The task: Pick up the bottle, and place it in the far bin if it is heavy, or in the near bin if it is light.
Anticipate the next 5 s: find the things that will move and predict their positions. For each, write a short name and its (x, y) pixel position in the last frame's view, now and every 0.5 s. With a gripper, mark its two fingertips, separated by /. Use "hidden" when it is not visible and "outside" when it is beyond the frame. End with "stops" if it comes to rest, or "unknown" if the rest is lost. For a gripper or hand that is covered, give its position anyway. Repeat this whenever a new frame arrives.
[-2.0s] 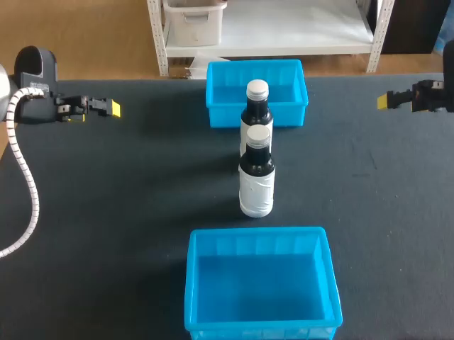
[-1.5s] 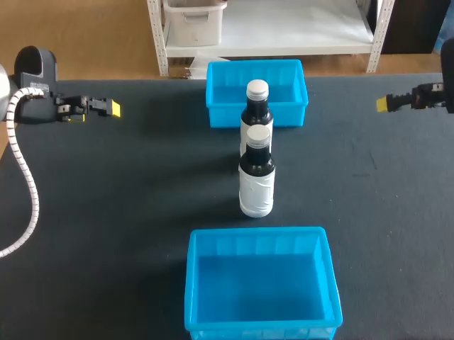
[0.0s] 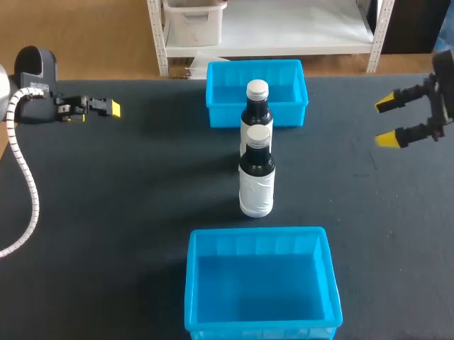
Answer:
robot's right gripper: (378, 140)/(378, 110) (345, 150)/(346, 118) (320, 160)/(317, 126) (295, 165)/(291, 131) (277, 169)/(273, 135) (258, 172)/(255, 139) (250, 171)/(248, 138) (247, 167)/(247, 138) (249, 166)/(249, 143) (249, 165)/(249, 145) (250, 162)/(250, 147)

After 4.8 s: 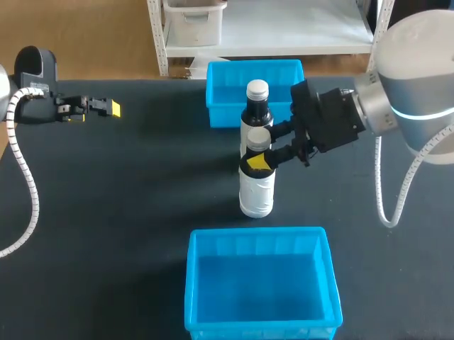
dark bottle with white label: (258, 174) (258, 174) (260, 171) (277, 161) (303, 148) (332, 127) (349, 104) (344, 85) (331, 67) (305, 52) (283, 47)
robot's right gripper: (250, 163)/(250, 147) (250, 162)/(250, 146) (253, 158)/(253, 143) (268, 147)/(268, 132) (297, 135)/(298, 121) (329, 112)/(330, 98) (348, 86)/(348, 72) (349, 67)/(349, 55) (328, 49)/(328, 38) (298, 33)/(299, 21) (274, 30)/(275, 19)

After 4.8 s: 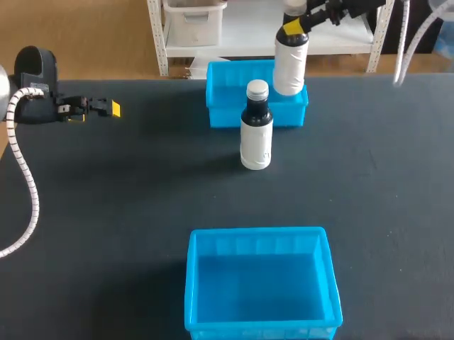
dark bottle with white label: (292, 46) (271, 48) (254, 52) (241, 58) (234, 66) (232, 70) stops
robot's right gripper: (285, 30)/(286, 19) (261, 32)/(261, 21) (246, 36)/(247, 26) (232, 42)/(234, 31) (225, 52)/(228, 41) (223, 56)/(226, 45) (223, 59)/(226, 49) (224, 61)/(229, 47) (252, 54)/(257, 33) (294, 49)/(296, 32) (316, 61)/(314, 43)

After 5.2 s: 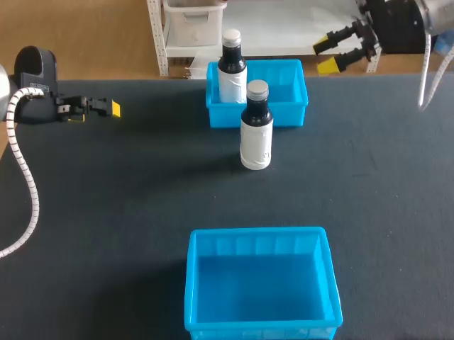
dark bottle with white label: (257, 126) (257, 126) (257, 126) (257, 126) (257, 126) (257, 126) (257, 126) (257, 126) (257, 126) (262, 120) (268, 113)
robot's right gripper: (318, 71)/(314, 53) (308, 103)/(301, 82) (285, 115)/(286, 90) (266, 118)/(273, 91) (260, 119)/(266, 92) (251, 119)/(255, 93) (248, 119)/(253, 94) (248, 116)/(251, 96) (248, 113)/(250, 100) (248, 112)/(250, 100) (259, 99)/(261, 86)

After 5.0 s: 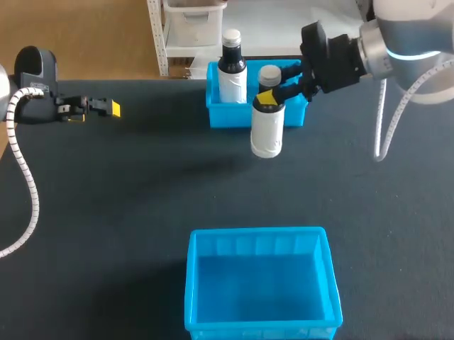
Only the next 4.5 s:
dark bottle with white label: (268, 113) (289, 92) (307, 72) (304, 52) (289, 47) (280, 51) (277, 58) (276, 63) (276, 68) (275, 72)
robot's right gripper: (259, 99)/(261, 86) (284, 74)/(287, 62) (299, 55)/(302, 43) (296, 33)/(300, 22) (279, 29)/(283, 18) (272, 34)/(275, 23) (269, 43)/(272, 33) (266, 50)/(269, 40) (267, 57)/(270, 47) (268, 60)/(271, 49)

